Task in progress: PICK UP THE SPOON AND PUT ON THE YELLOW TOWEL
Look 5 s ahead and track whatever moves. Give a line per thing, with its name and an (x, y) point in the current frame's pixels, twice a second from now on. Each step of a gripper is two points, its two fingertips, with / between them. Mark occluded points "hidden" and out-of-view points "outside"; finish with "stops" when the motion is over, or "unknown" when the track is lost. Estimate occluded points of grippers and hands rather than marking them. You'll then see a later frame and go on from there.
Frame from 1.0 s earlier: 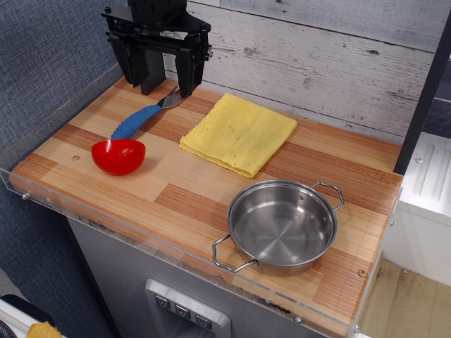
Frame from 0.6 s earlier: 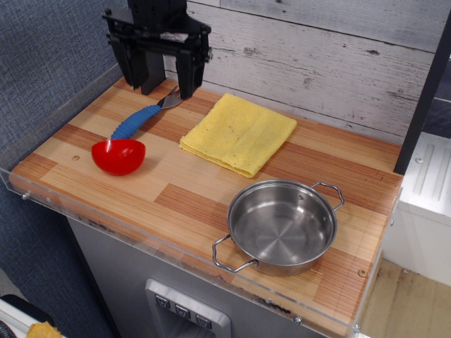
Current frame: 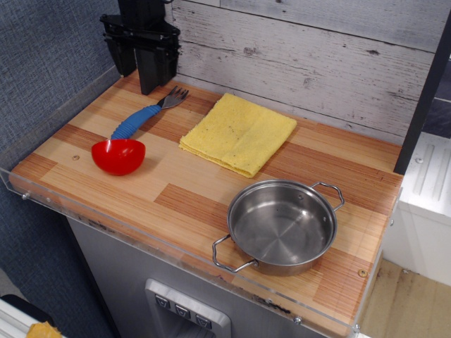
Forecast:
fork with blue handle: (145, 115) (145, 115) (145, 115) (145, 115) (142, 115) (132, 88) (192, 70) (211, 89) (214, 126) (220, 138) (223, 139)
black robot gripper: (125, 76)/(163, 84) (118, 96)/(153, 106) (115, 115)/(149, 126) (119, 123)/(150, 133) (128, 125)/(144, 132) (115, 100)/(135, 107) (178, 80)/(200, 86) (195, 102)/(218, 106) (197, 138)/(221, 143) (200, 146)/(227, 152) (189, 139)/(233, 151)

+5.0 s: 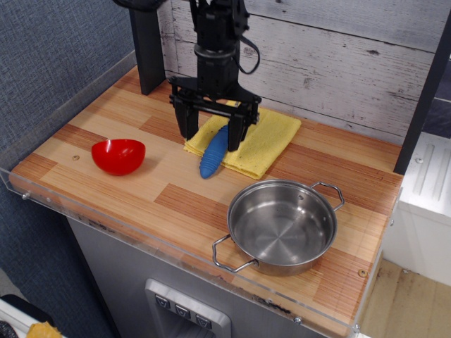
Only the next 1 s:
black robot gripper: (189, 139)/(233, 151) (157, 111)/(203, 119) (151, 104)/(194, 112)

